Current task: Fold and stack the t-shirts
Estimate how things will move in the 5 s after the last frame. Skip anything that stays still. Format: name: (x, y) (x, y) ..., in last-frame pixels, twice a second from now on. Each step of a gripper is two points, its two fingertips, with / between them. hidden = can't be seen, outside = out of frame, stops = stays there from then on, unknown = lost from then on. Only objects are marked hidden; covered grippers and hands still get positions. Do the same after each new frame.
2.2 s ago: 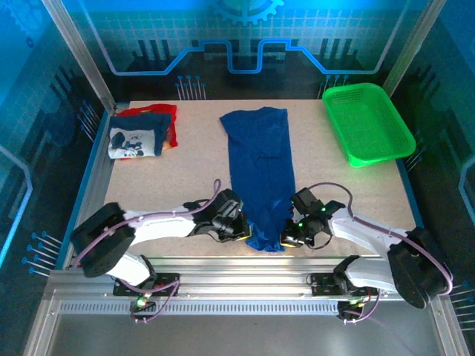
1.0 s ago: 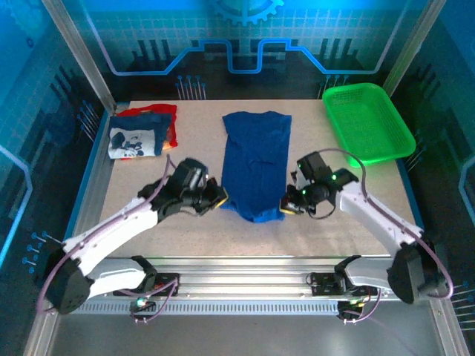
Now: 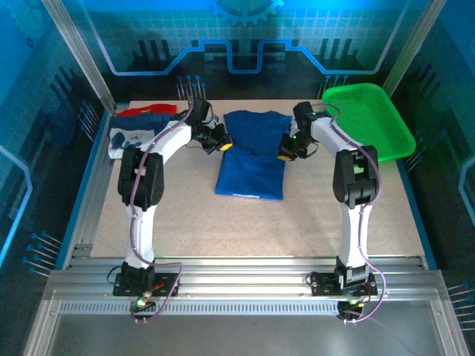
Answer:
blue printed t-shirt: (254, 154) (254, 154) (254, 154) (254, 154) (254, 154) (255, 154) (255, 154) (256, 154) (259, 169) (262, 189) (264, 191)
robot's left gripper: (230, 145)/(230, 145) (220, 114)/(226, 104) (229, 159)/(230, 158) (240, 162)/(242, 161) (229, 154)/(235, 150) (214, 190)/(224, 183) (215, 198)/(224, 190) (219, 194)/(222, 192) (221, 190)/(222, 190) (219, 229)/(219, 229) (228, 198)/(228, 198)
robot's right gripper: (279, 158)/(281, 158) (286, 102)/(296, 112) (269, 174)/(269, 174) (262, 161)/(262, 161) (263, 108)/(272, 114) (270, 171)/(282, 178) (271, 188)/(282, 196) (273, 194)/(274, 194) (277, 200)/(278, 200) (284, 238)/(284, 238) (291, 207)/(292, 207)

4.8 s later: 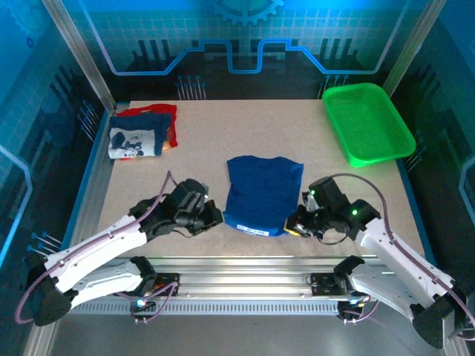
blue printed t-shirt: (263, 195) (265, 185) (266, 180) (266, 177) (266, 175) (266, 175) (266, 174) (258, 165) (210, 135) (185, 120) (162, 117)
robot's left gripper: (222, 220)/(222, 220) (233, 174)/(233, 174) (234, 163)/(234, 162) (230, 149)/(238, 140) (207, 143)/(224, 130) (221, 187)/(240, 177) (241, 178)/(254, 173) (242, 164)/(244, 164) (202, 122)/(204, 122) (178, 106)/(180, 106) (155, 105)/(156, 105)
robot's right gripper: (286, 228)/(287, 228) (295, 187)/(296, 188) (297, 170)/(297, 170) (287, 141)/(295, 149) (299, 138)/(318, 147) (293, 191)/(313, 198) (294, 192)/(313, 198) (294, 193)/(313, 198) (292, 186)/(310, 193) (288, 181)/(306, 188) (280, 175)/(299, 183)

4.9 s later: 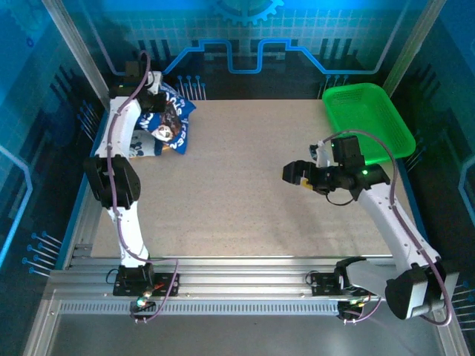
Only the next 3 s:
blue printed t-shirt: (165, 117) (149, 115) (148, 119) (147, 123) stops
robot's left gripper: (159, 105)/(160, 105) (143, 105)/(144, 105) (115, 125)/(132, 114) (88, 98)/(106, 81) (140, 170)/(163, 162) (143, 178)/(167, 172) (150, 170)/(174, 167)
robot's right gripper: (283, 176)/(302, 183) (272, 174)/(292, 181) (258, 166)/(279, 172) (268, 167)/(291, 169) (323, 176)/(348, 183) (320, 179)/(345, 181) (310, 168)/(335, 166)

